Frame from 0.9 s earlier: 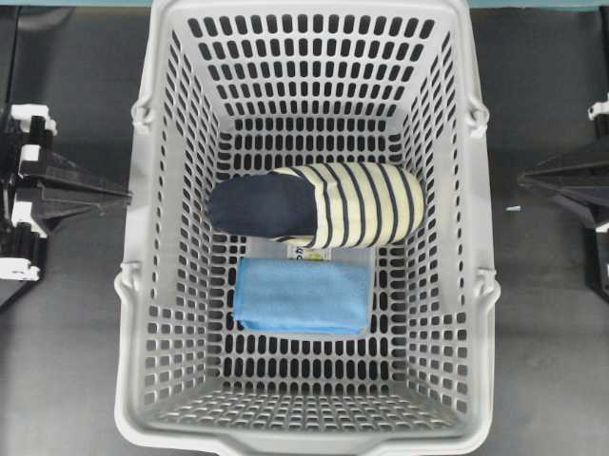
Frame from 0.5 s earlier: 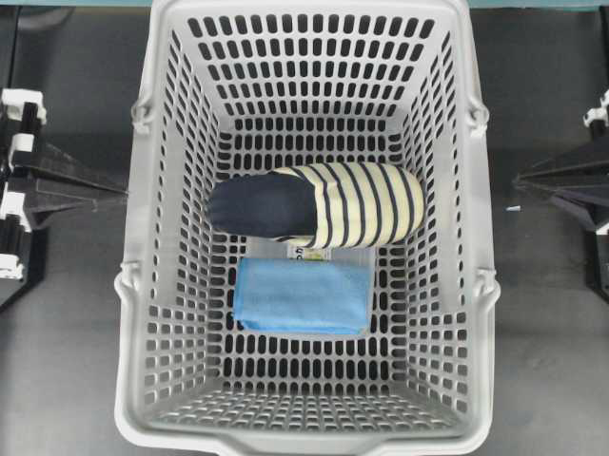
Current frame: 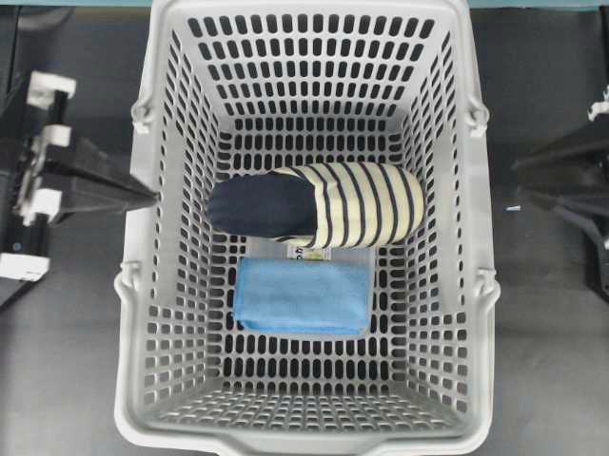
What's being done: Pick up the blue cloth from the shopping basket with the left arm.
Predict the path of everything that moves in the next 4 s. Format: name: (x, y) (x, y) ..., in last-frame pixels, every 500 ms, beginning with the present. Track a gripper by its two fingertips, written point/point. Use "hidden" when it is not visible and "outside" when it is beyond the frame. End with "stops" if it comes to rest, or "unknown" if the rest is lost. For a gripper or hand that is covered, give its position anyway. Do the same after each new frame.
blue cloth: (302, 295) (302, 295) (302, 295) (301, 296) (300, 296) (300, 289) (301, 283) (300, 276) (300, 269)
robot's left gripper: (178, 190)/(177, 198) (252, 181)/(246, 241) (329, 230)/(323, 305) (342, 261)/(338, 328) (334, 272)/(330, 334) (325, 295)/(324, 309) (347, 279)/(346, 296) (355, 253)/(355, 272) (354, 251)/(353, 270)
robot's right gripper: (548, 193)/(543, 144) (556, 203)/(546, 116) (555, 203)/(545, 117) (553, 205)/(544, 120) (549, 209)/(540, 125) stops

